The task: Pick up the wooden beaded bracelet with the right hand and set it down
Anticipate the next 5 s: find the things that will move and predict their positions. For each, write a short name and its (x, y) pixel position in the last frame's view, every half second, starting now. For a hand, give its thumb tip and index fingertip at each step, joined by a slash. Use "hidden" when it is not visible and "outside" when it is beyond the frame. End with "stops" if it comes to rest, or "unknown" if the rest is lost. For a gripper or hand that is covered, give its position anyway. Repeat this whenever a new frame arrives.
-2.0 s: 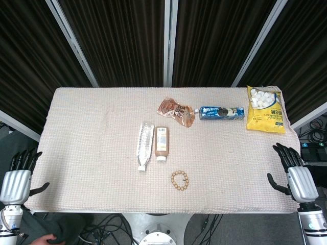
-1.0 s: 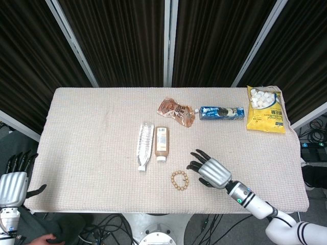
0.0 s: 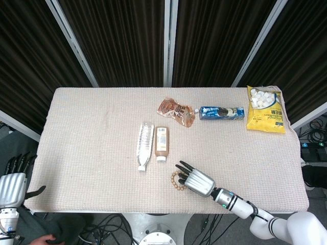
wooden beaded bracelet: (180, 180) (186, 176) (199, 162) (204, 151) (205, 147) (206, 147) (206, 145) (207, 144) (206, 144) (205, 146) (203, 147)
left robot hand: (45, 186)/(37, 155) (46, 186)/(38, 155) (48, 185)/(41, 155) (50, 185)/(44, 154) stops
right robot hand: (184, 183)/(179, 181) (189, 177)/(185, 175) (198, 161)/(195, 160) (202, 153)/(198, 151) (203, 152)/(200, 148) (204, 154)/(201, 147) (204, 154)/(200, 144) (203, 154)/(198, 142) (200, 156)/(194, 143) (197, 158)/(192, 144) (195, 158)/(190, 144)

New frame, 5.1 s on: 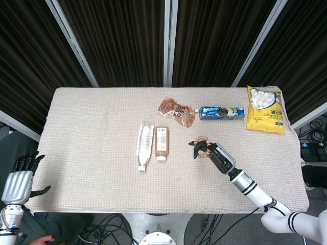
wooden beaded bracelet: (203, 147) (205, 144) (211, 140) (211, 140) (207, 144) (205, 145) (204, 145) (203, 145) (204, 145) (207, 144) (212, 143)
right robot hand: (195, 158)/(190, 144) (198, 155)/(192, 140) (201, 152)/(194, 137) (196, 149)/(194, 136) (192, 152)/(193, 139) (190, 153)/(191, 140) (193, 153)/(190, 144) (202, 151)/(188, 153) (205, 151)/(188, 154) (208, 152)/(190, 151) (212, 157)/(195, 149)

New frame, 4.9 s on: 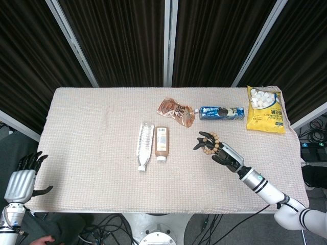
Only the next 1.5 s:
right robot hand: (212, 157)/(194, 149) (210, 160)/(202, 147) (207, 165)/(208, 143) (207, 166)/(207, 138)

